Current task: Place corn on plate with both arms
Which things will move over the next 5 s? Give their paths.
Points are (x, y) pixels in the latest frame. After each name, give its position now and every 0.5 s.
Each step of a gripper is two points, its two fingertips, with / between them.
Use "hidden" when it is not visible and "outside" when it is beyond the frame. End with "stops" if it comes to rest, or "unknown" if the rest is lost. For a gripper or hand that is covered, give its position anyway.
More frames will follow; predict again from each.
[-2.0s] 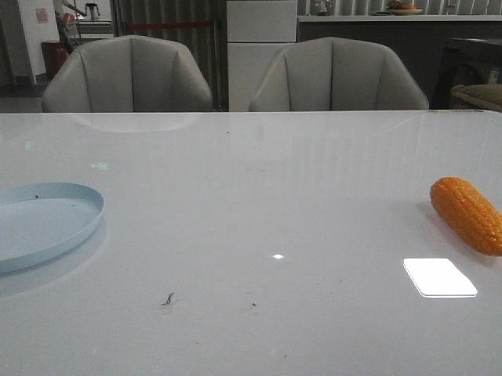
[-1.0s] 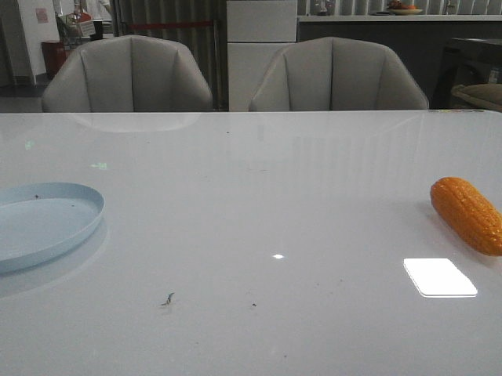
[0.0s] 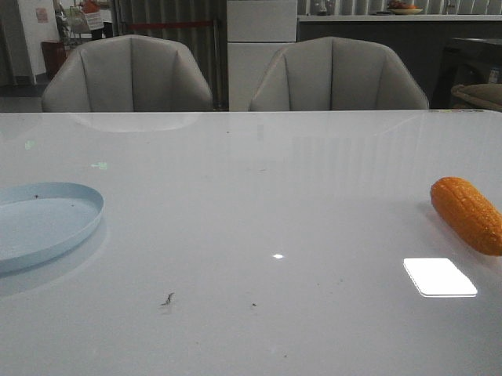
light blue plate: (17, 227) (17, 227) (17, 227) (17, 227) (17, 227) (22, 224) (32, 217) (90, 210) (181, 203) (271, 197) (264, 234)
robot's left gripper: outside outside outside outside outside outside outside outside (127, 104)/(136, 100) (196, 196)/(206, 193) (189, 231)/(204, 227)

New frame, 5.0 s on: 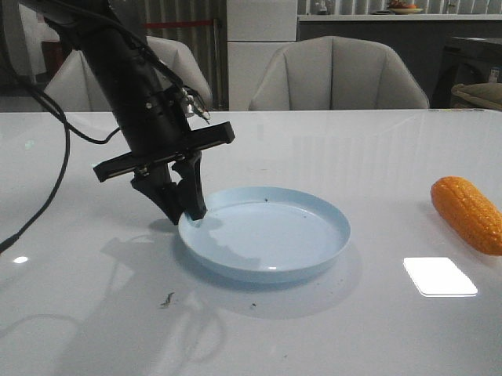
orange corn cob: (470, 216) (470, 216) (470, 216) (470, 216) (468, 212) (462, 203) (431, 194) (317, 188) (289, 203) (281, 222) (281, 222)
robot's left gripper: (189, 231)/(204, 227) (165, 161)/(194, 155) outside outside outside outside outside outside outside outside outside
robot's right gripper: outside outside outside (498, 108)/outside (461, 199)/outside (441, 220)/(484, 222) (409, 165)/(446, 165) (281, 173)/(314, 168) (250, 230)/(291, 220) (243, 128)/(290, 124) outside

